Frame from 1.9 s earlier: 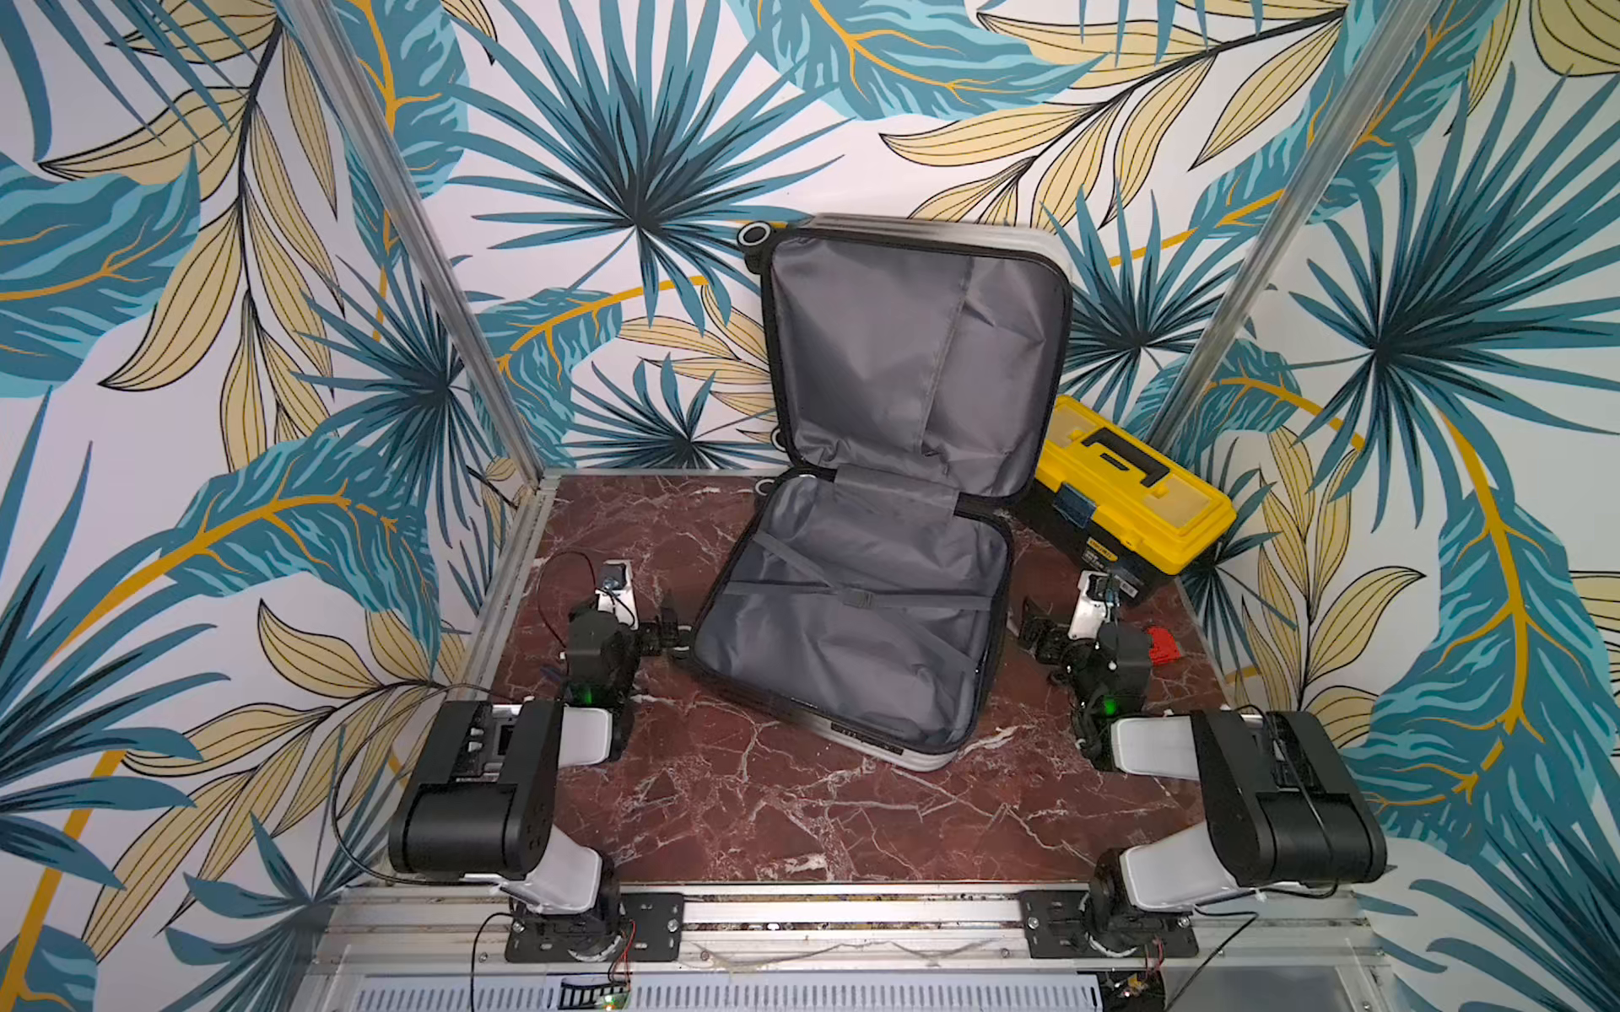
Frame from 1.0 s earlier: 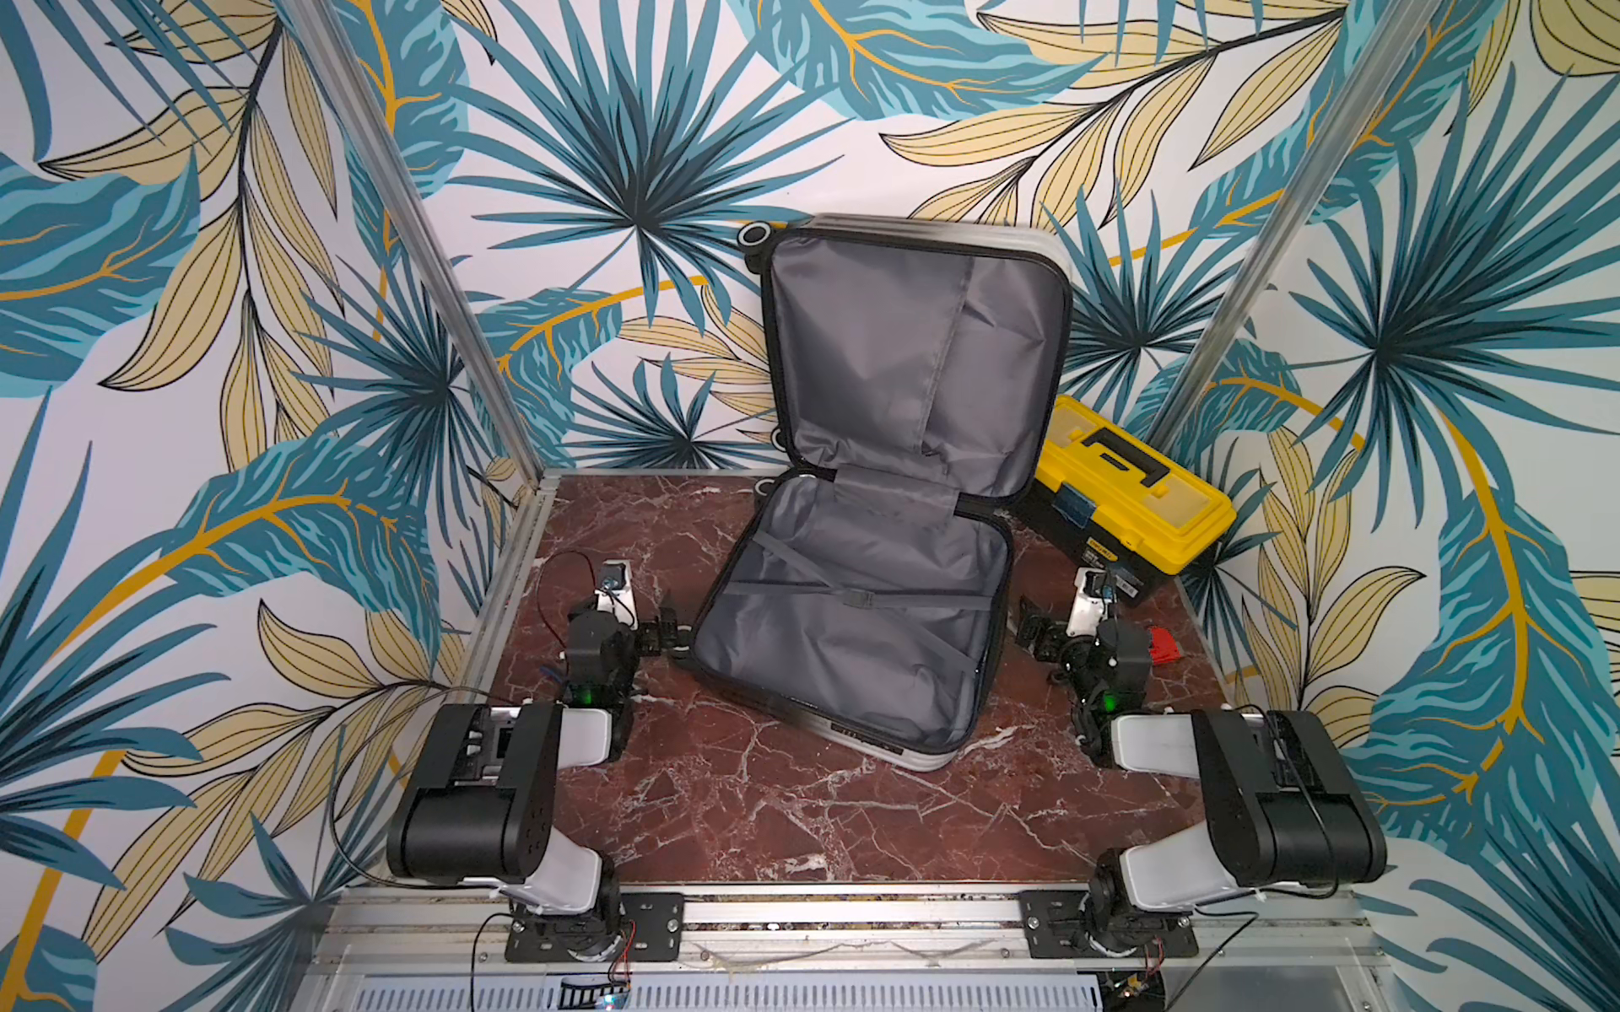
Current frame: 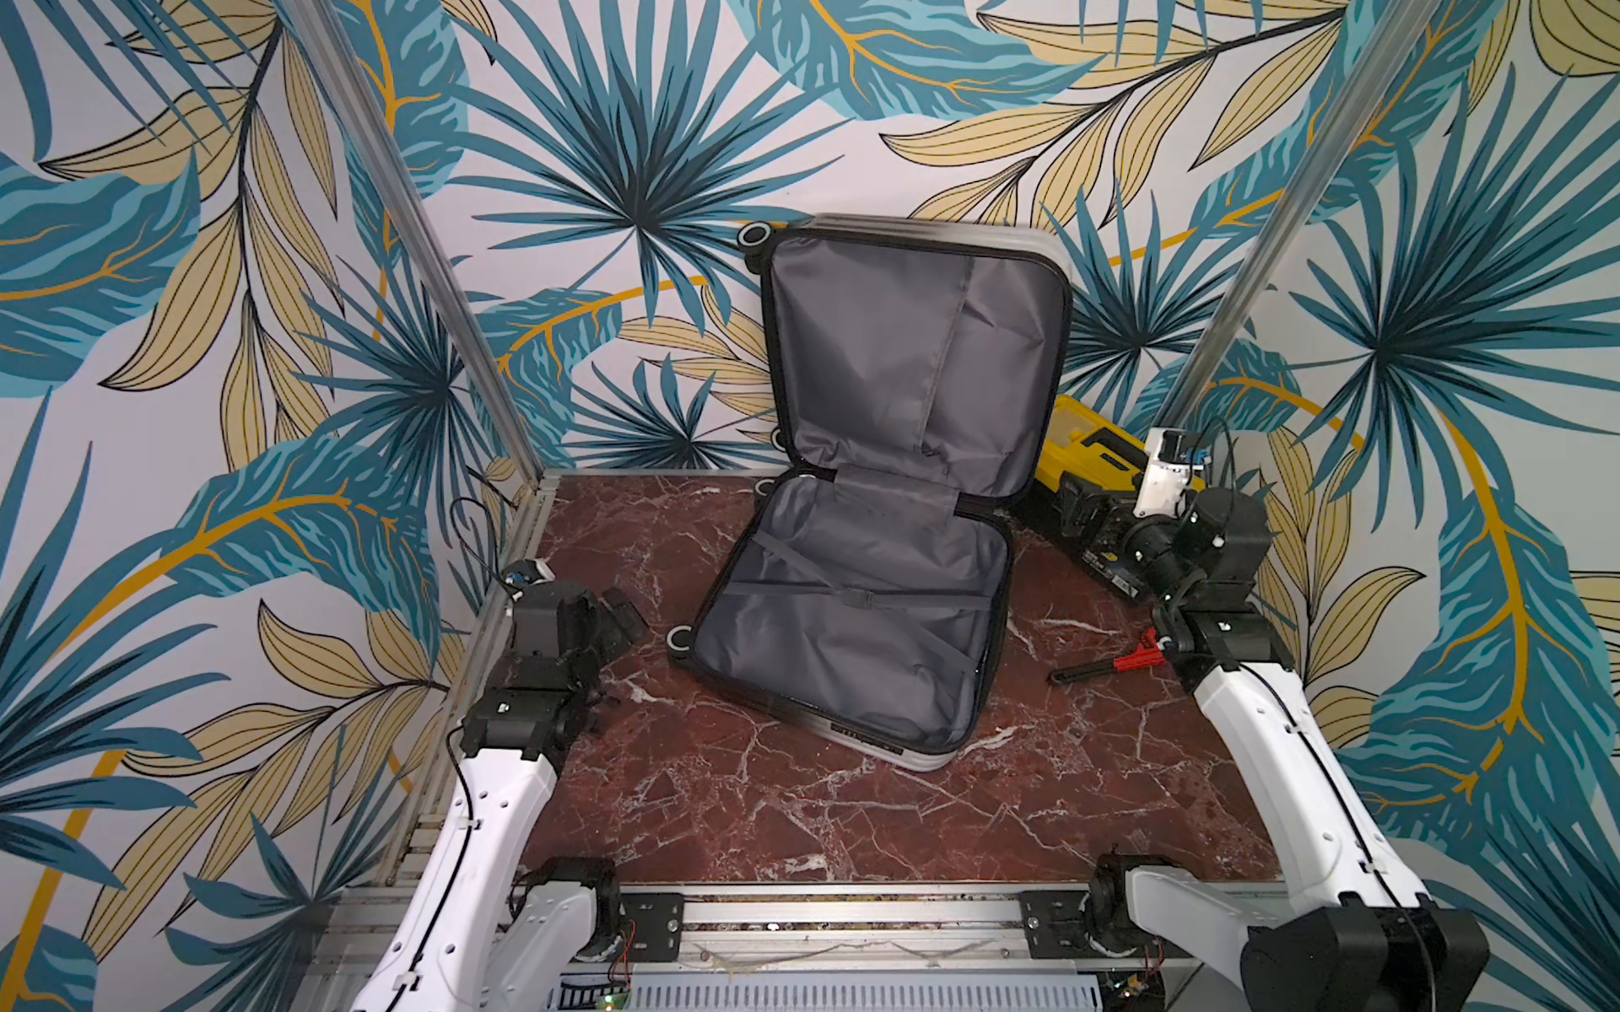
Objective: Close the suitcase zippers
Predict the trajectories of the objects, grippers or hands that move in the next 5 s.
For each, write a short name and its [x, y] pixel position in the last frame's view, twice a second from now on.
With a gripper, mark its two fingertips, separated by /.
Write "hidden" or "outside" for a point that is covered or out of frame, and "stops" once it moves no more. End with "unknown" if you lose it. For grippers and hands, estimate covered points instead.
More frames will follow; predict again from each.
black and white suitcase: [881, 488] [881, 488] [881, 488] [883, 492] [877, 501] [876, 514] [858, 544] [845, 562] stops
left gripper: [648, 630]/[623, 589] [696, 668]/[701, 638] [709, 664]/[712, 644] [715, 663]/[716, 645] [706, 649]/[708, 629] [704, 621]/[706, 601] [709, 597]/[711, 574] [688, 640]/[678, 607] [686, 640]/[676, 605] [718, 653]/[703, 619] [743, 652]/[729, 625]
right gripper: [1050, 524]/[1063, 476] [1035, 448]/[1040, 402] [1033, 431]/[1043, 396] [1037, 444]/[1047, 415] [1038, 486]/[1048, 460] [1026, 522]/[1036, 499] [1015, 572]/[1023, 544] [1002, 668]/[995, 630] [1010, 673]/[1007, 635] [1006, 646]/[1010, 614] [1001, 642]/[1006, 616]

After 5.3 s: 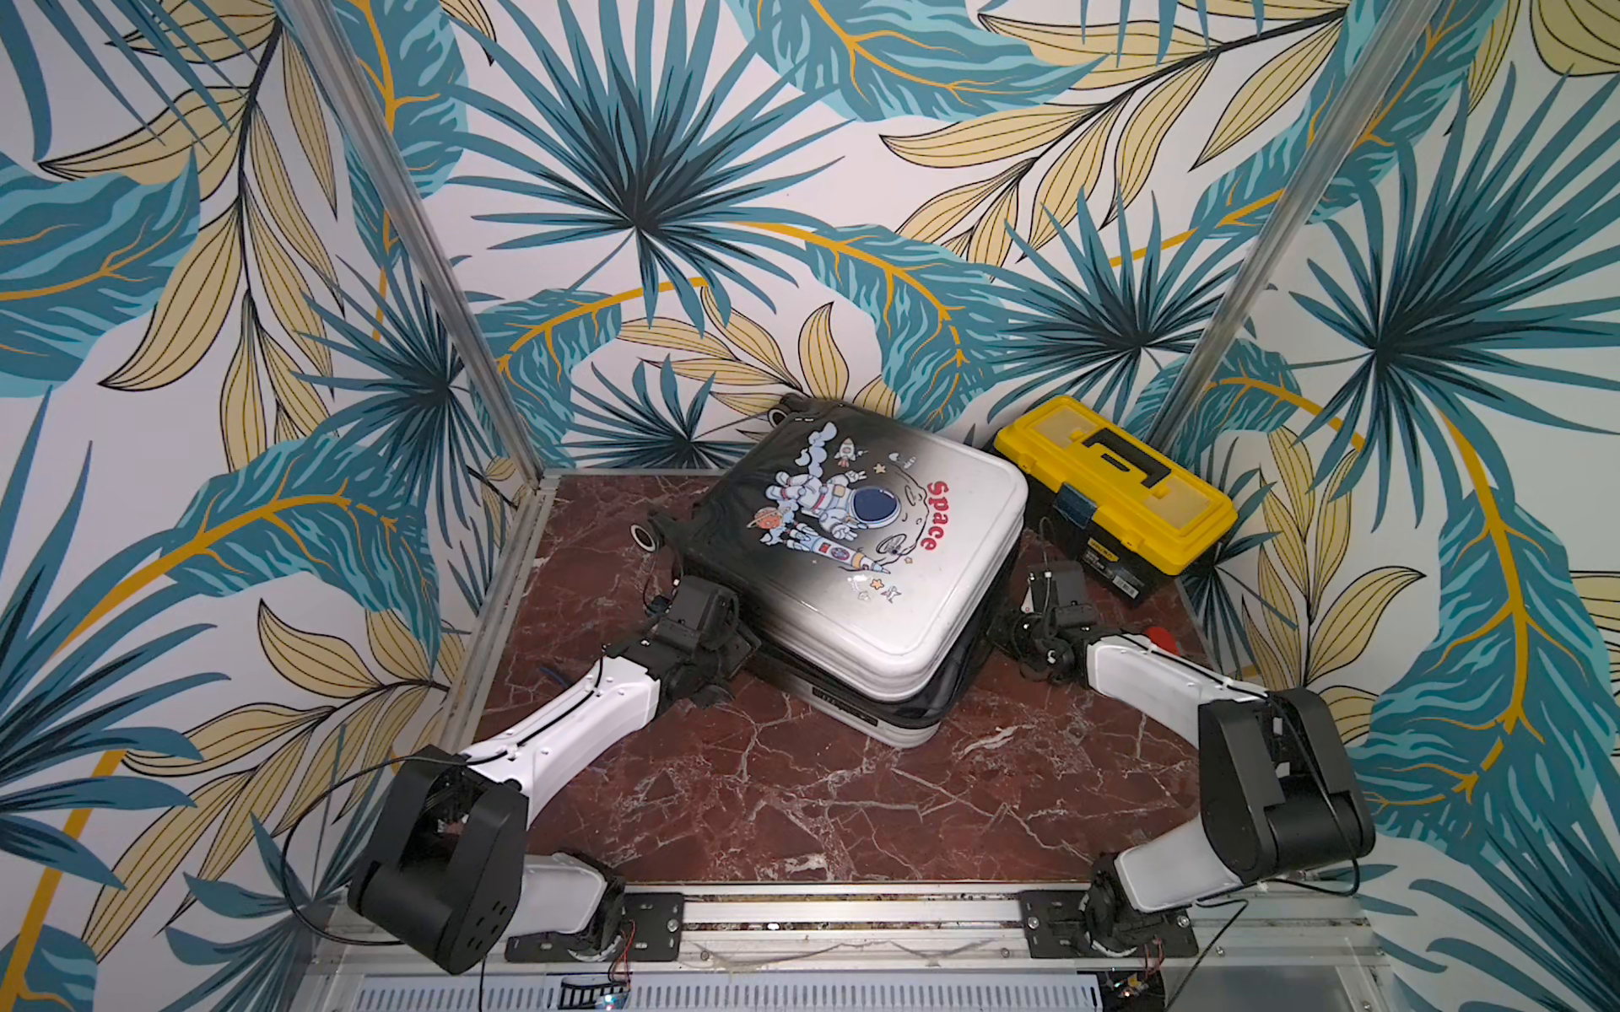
black and white suitcase: [850, 564] [854, 571] [856, 579] [845, 577] [838, 571] [838, 569] [838, 569] [838, 569] [835, 568] [827, 564] [816, 559]
left gripper: [757, 650]/[744, 627] [742, 638]/[733, 615] [724, 625]/[719, 602] [703, 584]/[699, 564] [692, 557]/[691, 536] [688, 596]/[685, 568] [689, 658]/[682, 628] [696, 680]/[692, 657] [695, 668]/[693, 651] [685, 644]/[685, 629] [666, 624]/[666, 609]
right gripper: [997, 643]/[1002, 620] [977, 678]/[982, 654] [952, 716]/[957, 691] [913, 726]/[919, 698] [918, 727]/[923, 697] [950, 719]/[949, 689] [973, 703]/[969, 674] [978, 694]/[976, 667] [973, 688]/[973, 670] [968, 681]/[968, 668] [946, 682]/[949, 672]

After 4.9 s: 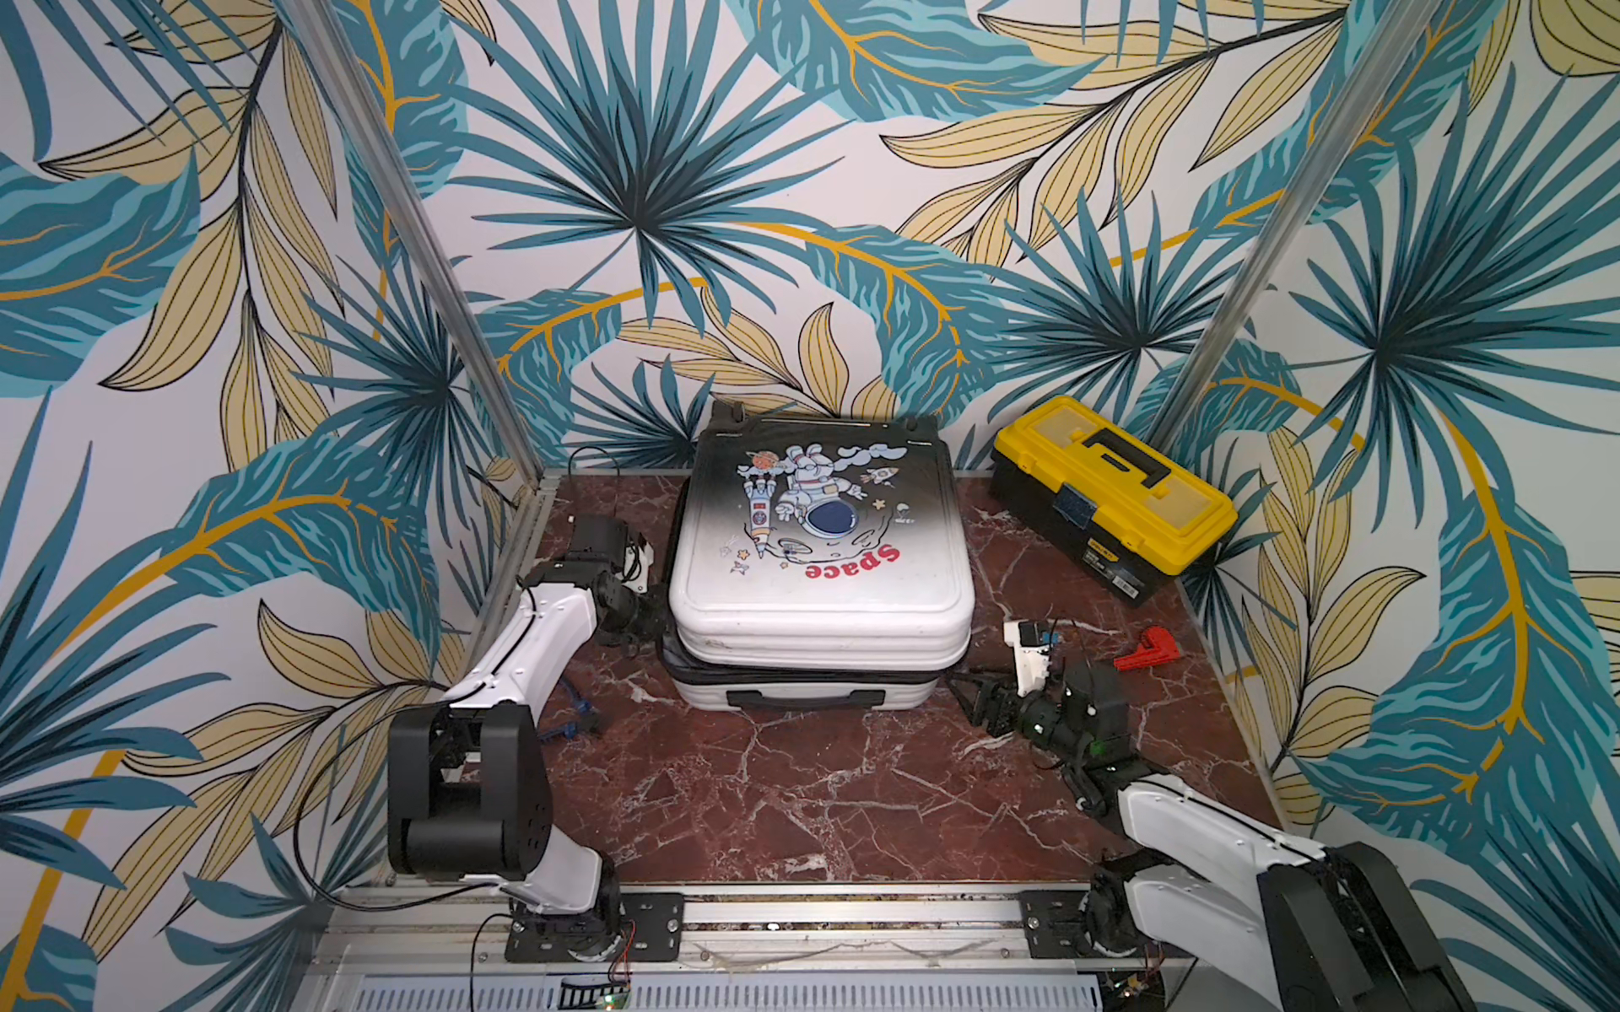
left gripper: [668, 627]/[668, 612] [660, 614]/[660, 598] [656, 607]/[656, 592] [656, 600]/[656, 584] [656, 600]/[656, 584] [648, 602]/[648, 587] [648, 596]/[648, 581] [651, 592]/[651, 577] [651, 596]/[651, 580] [656, 612]/[656, 597] [665, 626]/[665, 611]
right gripper: [949, 683]/[952, 673] [935, 680]/[937, 670] [926, 678]/[929, 668] [926, 673]/[929, 663] [929, 668]/[931, 658] [921, 693]/[926, 683] [902, 725]/[907, 715] [876, 744]/[881, 734] [850, 749]/[855, 738] [838, 744]/[843, 734] [854, 743]/[859, 733]

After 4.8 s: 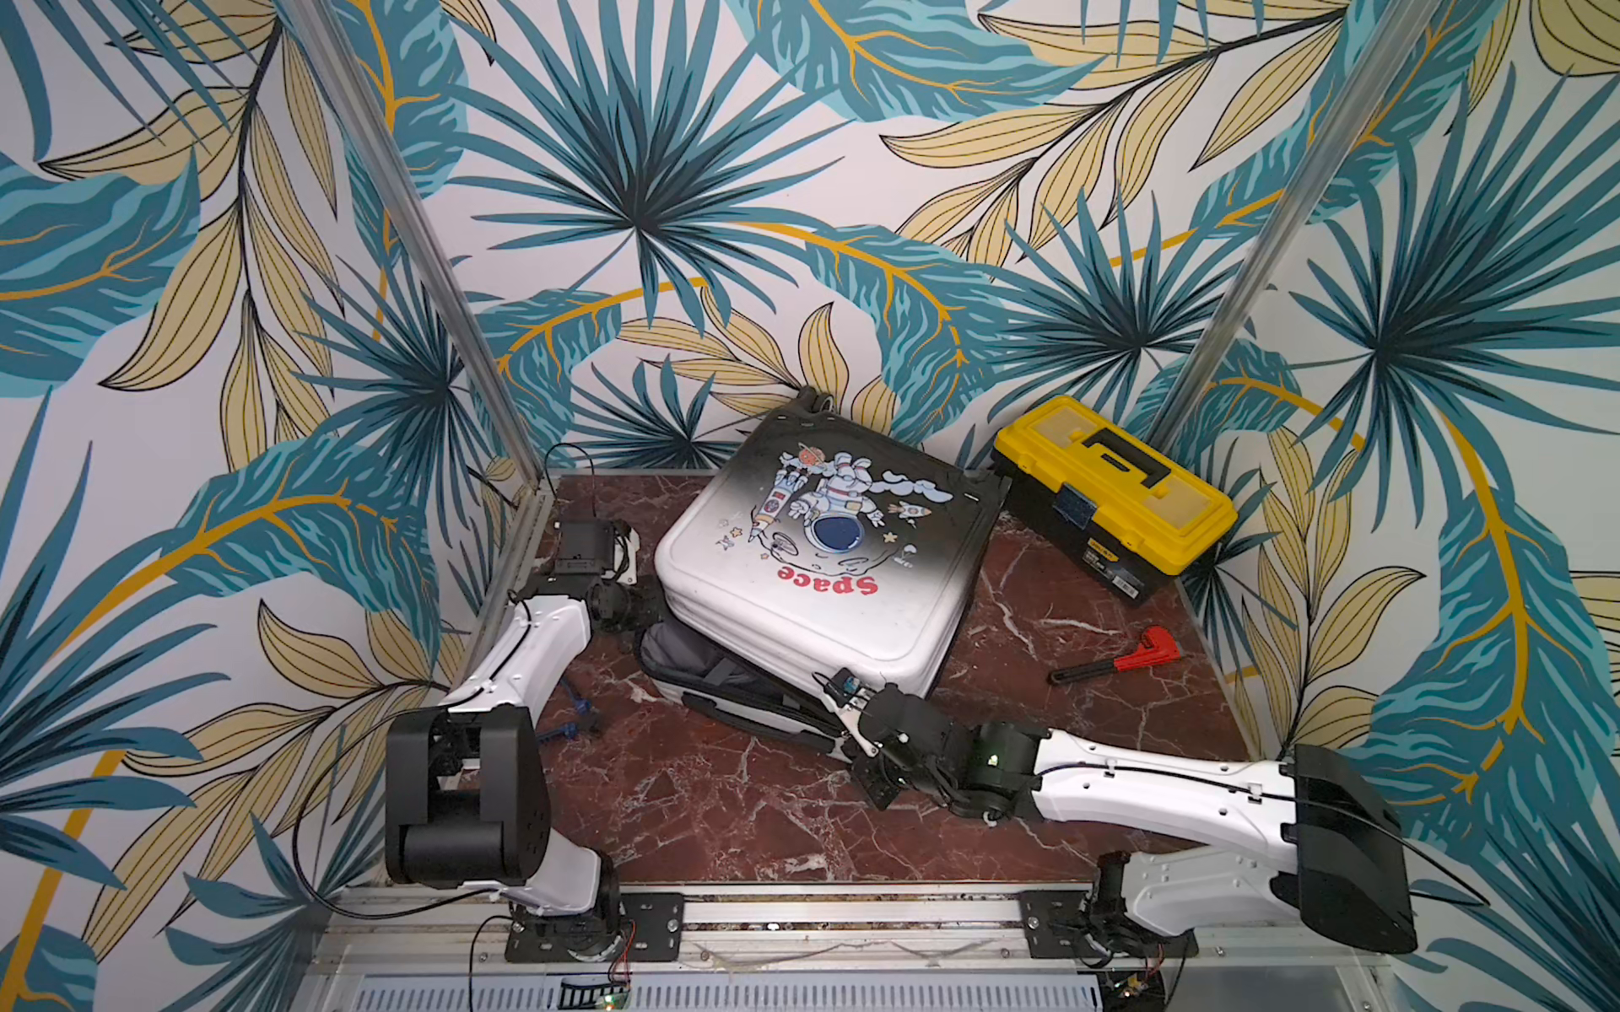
black and white suitcase: [825, 574] [832, 574] [838, 577] [840, 577] [837, 573] [828, 579] [850, 587] [860, 588] [870, 587] [883, 590] [893, 592]
left gripper: [658, 615]/[658, 600] [674, 639]/[674, 624] [684, 659]/[684, 643] [690, 671]/[690, 656] [688, 676]/[688, 660] [681, 676]/[681, 660] [701, 679]/[701, 664] [714, 677]/[714, 662] [722, 679]/[722, 663] [732, 693]/[732, 678] [741, 698]/[741, 683]
right gripper: [838, 744]/[843, 734] [872, 742]/[877, 732] [897, 742]/[902, 732] [916, 737]/[921, 727] [930, 723]/[935, 713] [892, 733]/[897, 723] [827, 743]/[832, 733] [780, 743]/[785, 733] [775, 743]/[780, 733] [796, 751]/[801, 741] [805, 754]/[810, 744]

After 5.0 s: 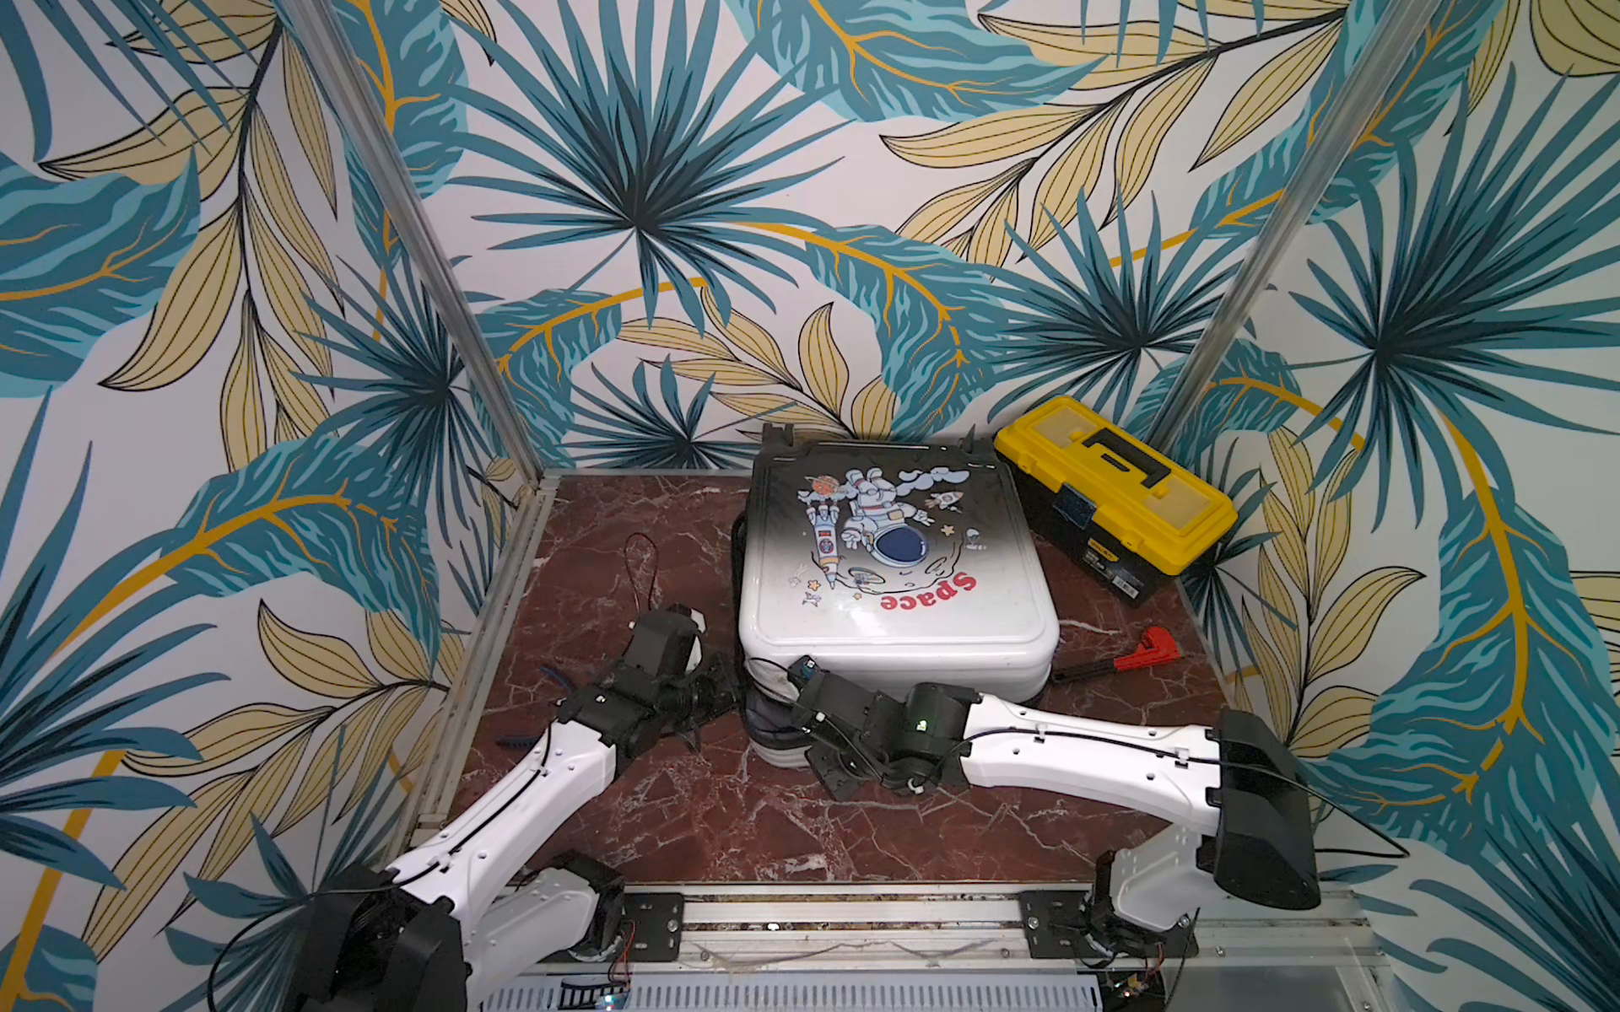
black and white suitcase: [894, 592] [894, 597] [906, 600] [916, 597] [919, 597] [921, 597] [892, 600] [859, 603] [834, 595] [830, 579] [835, 572]
left gripper: [742, 698]/[742, 683] [742, 693]/[742, 678] [749, 698]/[749, 683] [757, 711]/[754, 693] [762, 658]/[762, 635] [769, 584]/[772, 562] [745, 603]/[744, 580] [723, 639]/[720, 616] [740, 685]/[736, 659] [787, 703]/[785, 678] [807, 708]/[805, 681]
right gripper: [805, 754]/[810, 744] [785, 749]/[790, 739] [800, 754]/[805, 744] [833, 772]/[838, 751] [899, 767]/[896, 734] [926, 764]/[924, 731] [928, 739]/[919, 700] [934, 697]/[919, 656] [941, 629]/[925, 594] [949, 578]/[933, 548] [957, 569]/[942, 539]

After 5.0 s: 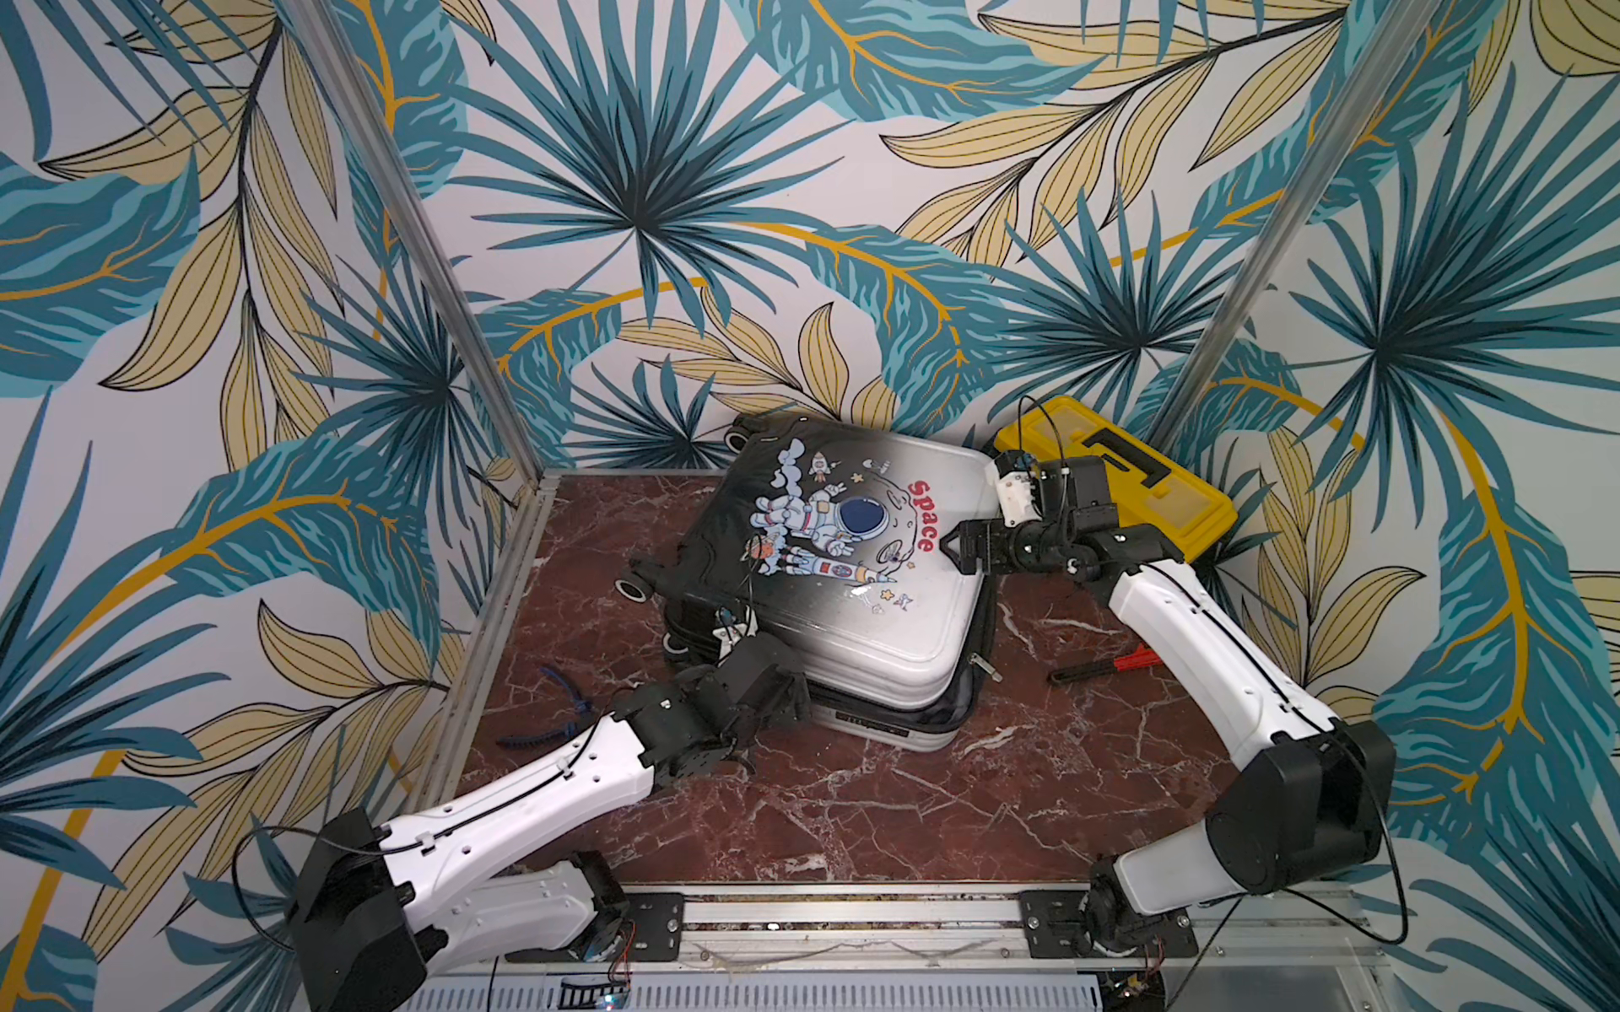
black and white suitcase: [835, 572] [835, 572] [835, 572] [835, 572] [835, 572] [843, 570] [864, 565] [872, 558] stops
left gripper: [807, 708]/[805, 681] [716, 669]/[723, 641] [666, 643]/[686, 617] [653, 611]/[675, 594] [657, 613]/[679, 598] [672, 623]/[693, 606] [688, 655]/[710, 636] [699, 665]/[720, 643] stops
right gripper: [957, 569]/[942, 539] [968, 603]/[942, 577] [982, 665]/[964, 632] [978, 684]/[975, 658] [975, 686]/[977, 669] [987, 673]/[989, 660] [1018, 656]/[1019, 644] [1033, 628]/[1033, 616] [1035, 616]/[1035, 604] stops

